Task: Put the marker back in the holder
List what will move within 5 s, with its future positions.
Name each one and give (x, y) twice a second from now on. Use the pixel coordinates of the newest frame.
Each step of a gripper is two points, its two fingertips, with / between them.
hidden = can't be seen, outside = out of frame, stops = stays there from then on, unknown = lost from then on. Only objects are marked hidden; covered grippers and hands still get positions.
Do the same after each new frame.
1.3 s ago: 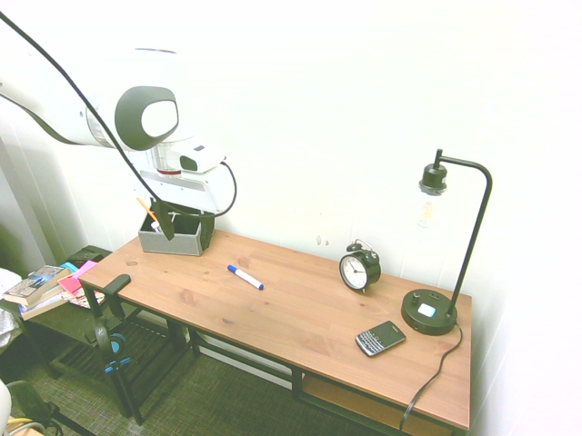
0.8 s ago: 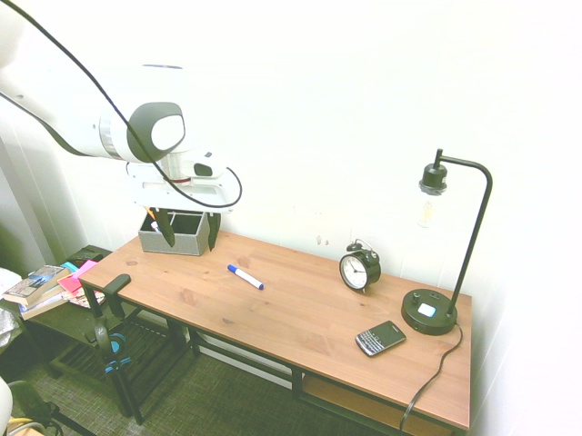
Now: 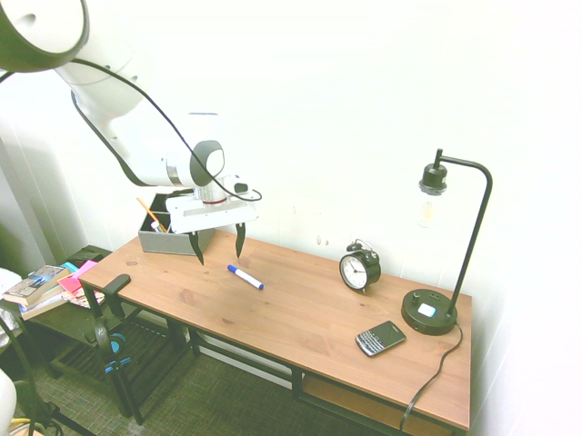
blue and white marker: (246, 277) (245, 277) (245, 278) (244, 278) (238, 282) (233, 283) (205, 243) (171, 213) (175, 213) (183, 218) (187, 221)
gripper: (238, 254)/(206, 261) (240, 261)/(211, 270) (239, 265)/(212, 275) (239, 266)/(212, 276) (236, 268)/(218, 275) (227, 268)/(222, 270) (209, 228)/(207, 228) (174, 189)/(172, 189) (189, 192)/(187, 192) (191, 191)/(189, 190) (194, 192)/(192, 191)

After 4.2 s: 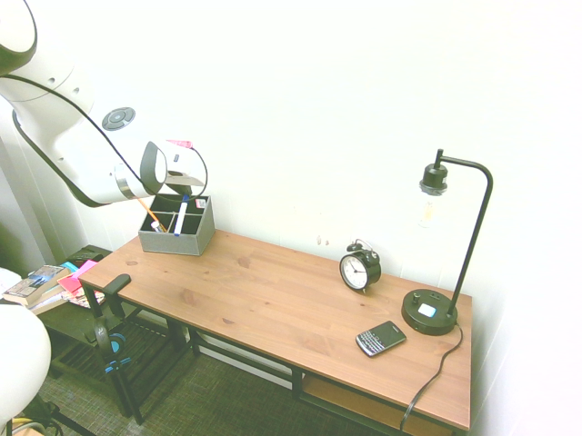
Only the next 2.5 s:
blue and white marker: (181, 216) (185, 219) (188, 222) (192, 226) (193, 229) (195, 233)
gripper: (187, 194)/(185, 194) (191, 194)/(189, 193) (194, 196)/(192, 196) (196, 204)/(194, 204) (198, 203)/(185, 202) (235, 231)/(209, 224)

